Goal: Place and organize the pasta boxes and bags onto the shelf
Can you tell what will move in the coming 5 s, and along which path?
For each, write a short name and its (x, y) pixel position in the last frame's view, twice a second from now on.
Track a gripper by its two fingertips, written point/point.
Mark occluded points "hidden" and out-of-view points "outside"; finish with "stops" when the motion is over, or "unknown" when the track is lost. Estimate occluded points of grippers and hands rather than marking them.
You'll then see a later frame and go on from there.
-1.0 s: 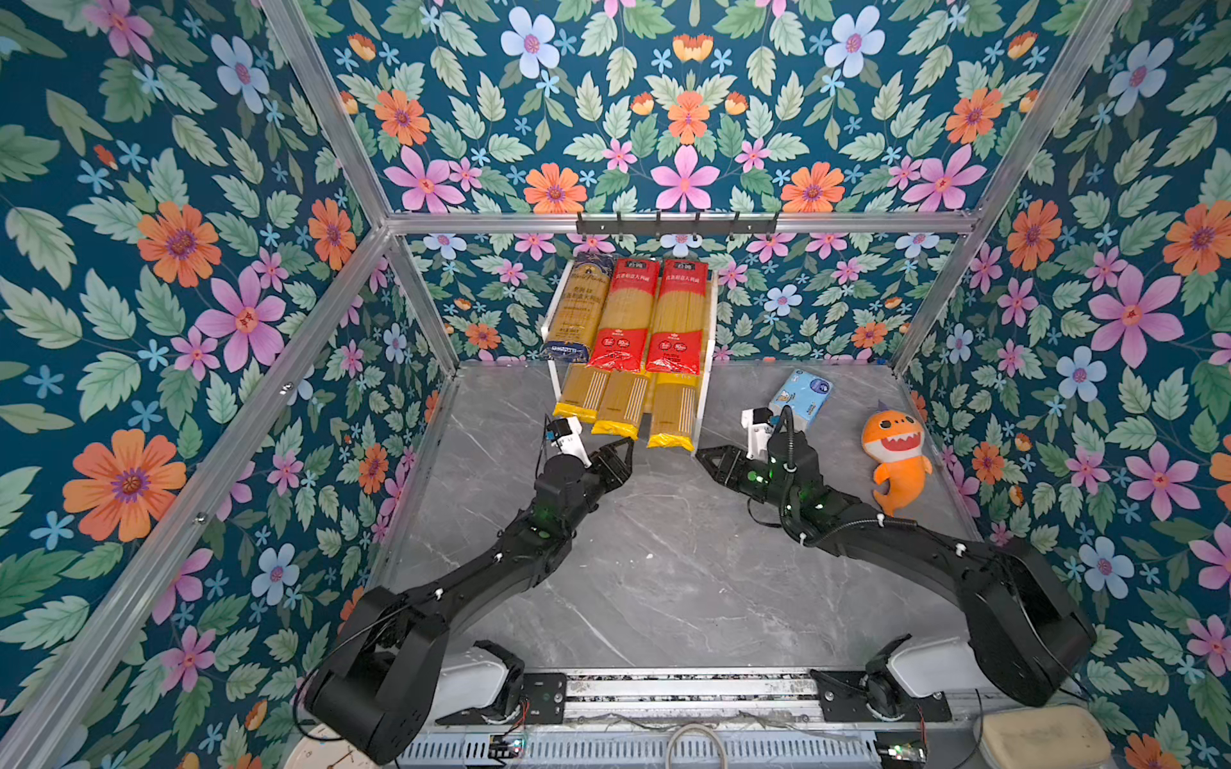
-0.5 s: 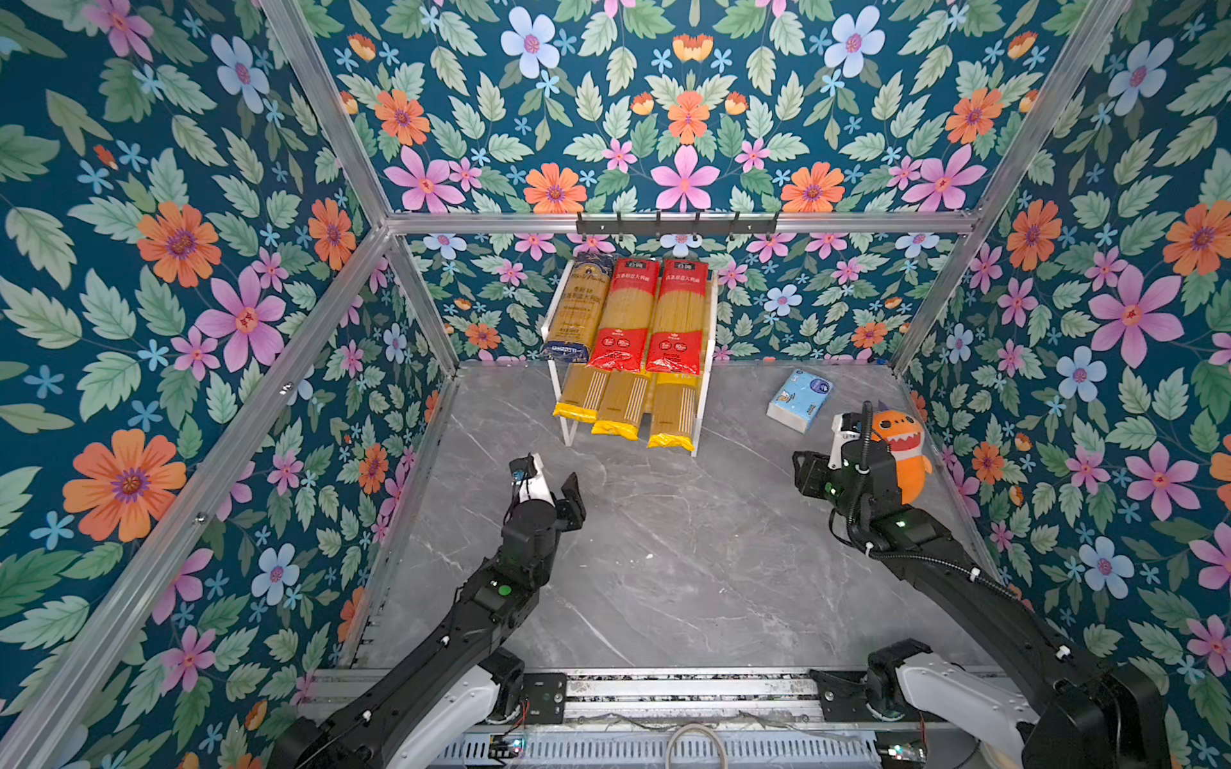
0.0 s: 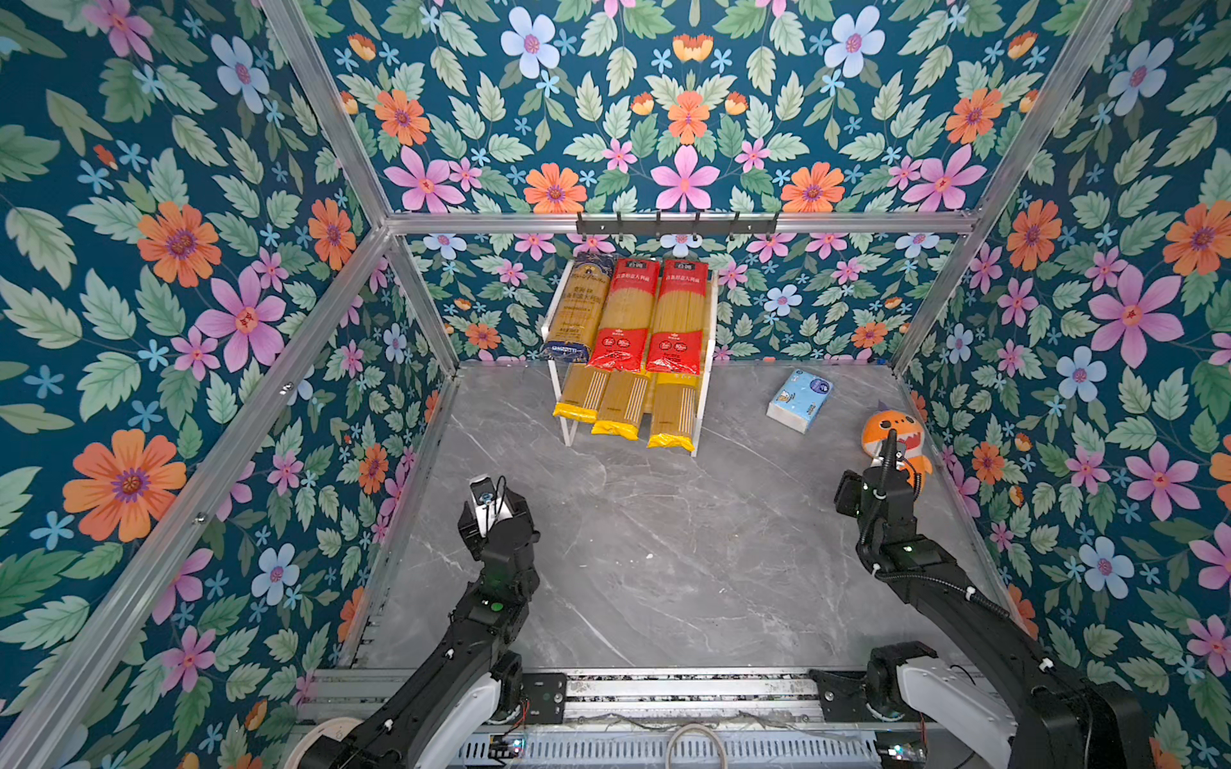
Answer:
robot's left gripper: (470, 503)/(505, 489) (463, 505)/(497, 491) (478, 470)/(513, 460) (481, 471)/(517, 462) stops

